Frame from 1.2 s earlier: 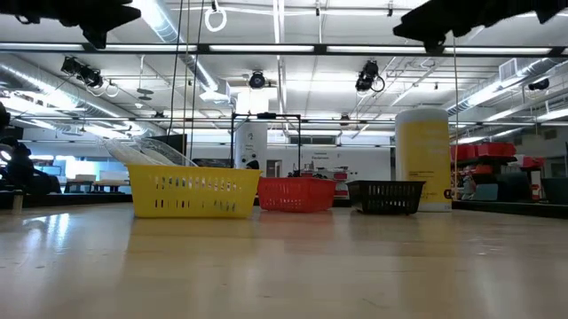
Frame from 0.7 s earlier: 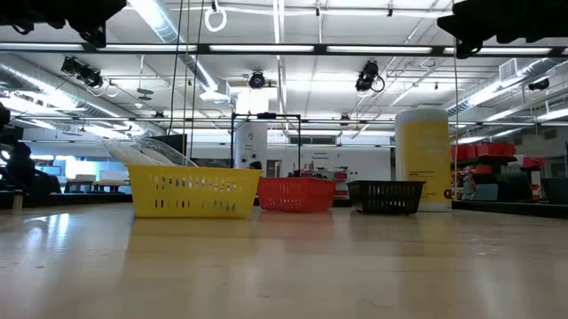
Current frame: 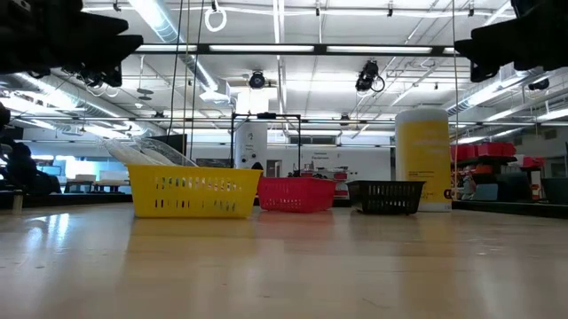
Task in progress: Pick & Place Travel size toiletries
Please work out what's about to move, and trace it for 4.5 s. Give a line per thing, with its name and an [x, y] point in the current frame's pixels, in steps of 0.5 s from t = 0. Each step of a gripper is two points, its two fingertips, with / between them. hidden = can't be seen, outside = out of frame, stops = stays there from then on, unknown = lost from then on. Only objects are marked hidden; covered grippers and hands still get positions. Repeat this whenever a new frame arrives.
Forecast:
robot's left gripper: [142, 41]/[128, 27] [144, 47]/[129, 33] [144, 48]/[129, 33] [144, 48]/[129, 33] [144, 48]/[129, 33] [144, 48]/[130, 34] [146, 56]/[132, 43] stops
robot's right gripper: [470, 35]/[455, 46] [456, 60]/[445, 69] [435, 85]/[433, 92] stops

